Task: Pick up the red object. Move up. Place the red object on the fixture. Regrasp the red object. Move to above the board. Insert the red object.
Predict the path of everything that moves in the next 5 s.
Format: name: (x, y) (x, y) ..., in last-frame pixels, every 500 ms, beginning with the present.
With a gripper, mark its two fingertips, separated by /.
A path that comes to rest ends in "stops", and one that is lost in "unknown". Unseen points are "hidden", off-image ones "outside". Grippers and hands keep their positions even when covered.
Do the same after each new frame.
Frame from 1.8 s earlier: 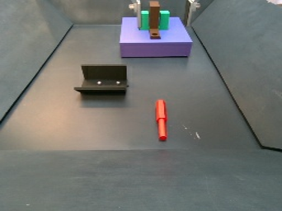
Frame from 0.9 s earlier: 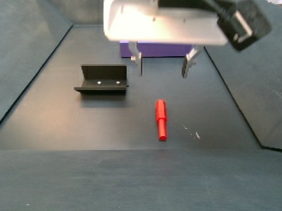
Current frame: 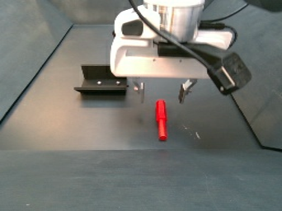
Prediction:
red peg: (161, 119) (161, 119) (161, 119) (162, 119) (163, 118) (163, 117) (165, 108) (162, 95) (154, 83) (146, 70) (133, 65)
gripper: (141, 99)/(178, 100) (143, 105)/(178, 106) (144, 109)/(178, 110) (153, 109)/(169, 110) (153, 109)/(168, 110) (154, 107)/(169, 108) (153, 102)/(168, 103) (154, 91)/(170, 92) (144, 75)/(159, 76) (137, 61)/(152, 62) (123, 49)/(139, 51)

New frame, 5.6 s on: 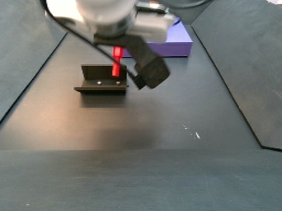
red peg: (117, 59) (108, 65) (104, 67) stops
gripper: (110, 40)/(126, 43) (101, 52)/(115, 53) (95, 57)/(109, 57) (91, 60)/(116, 59) (80, 49)/(114, 49) (72, 40)/(110, 40) (70, 39)/(107, 39) (72, 35)/(108, 36) (76, 27)/(112, 27) (81, 27)/(115, 27) (83, 36)/(116, 36)

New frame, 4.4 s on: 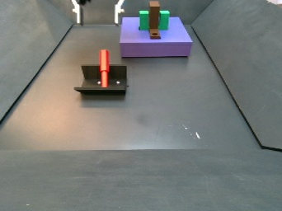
red peg: (104, 68) (104, 68) (104, 68) (104, 68) (103, 68) (103, 68) (105, 68) (105, 66) (99, 38) (92, 1) hidden
gripper: (80, 24)/(114, 24) (83, 34)/(116, 34) (82, 45)/(114, 46) (86, 56)/(117, 56) (86, 59)/(118, 60) (96, 60)/(110, 60) (96, 60)/(110, 60) (99, 60)/(113, 60) (90, 25)/(107, 27) outside outside

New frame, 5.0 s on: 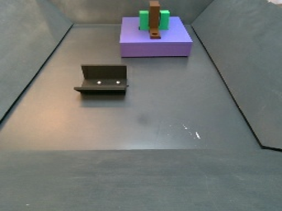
red peg: hidden hidden hidden hidden (157, 0) (155, 0) (154, 7) (155, 13) (159, 16) stops
gripper: outside outside outside outside outside outside outside (147, 4)/(160, 4) (152, 7)/(164, 8) stops

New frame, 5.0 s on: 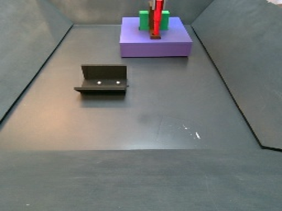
red peg: (158, 16) (157, 16) (157, 17) (156, 17) (156, 21) (155, 26) (155, 27) (154, 27) (155, 25) (155, 27) (155, 30)
gripper: (151, 7)/(163, 8) (147, 7)/(160, 7) (150, 6)/(162, 7) (149, 7)/(161, 8) (149, 12)/(161, 12) (148, 18)/(160, 18) (147, 19)/(159, 19) (147, 17)/(159, 17) (147, 15)/(159, 15) (148, 19)/(160, 19) (147, 22)/(158, 22)

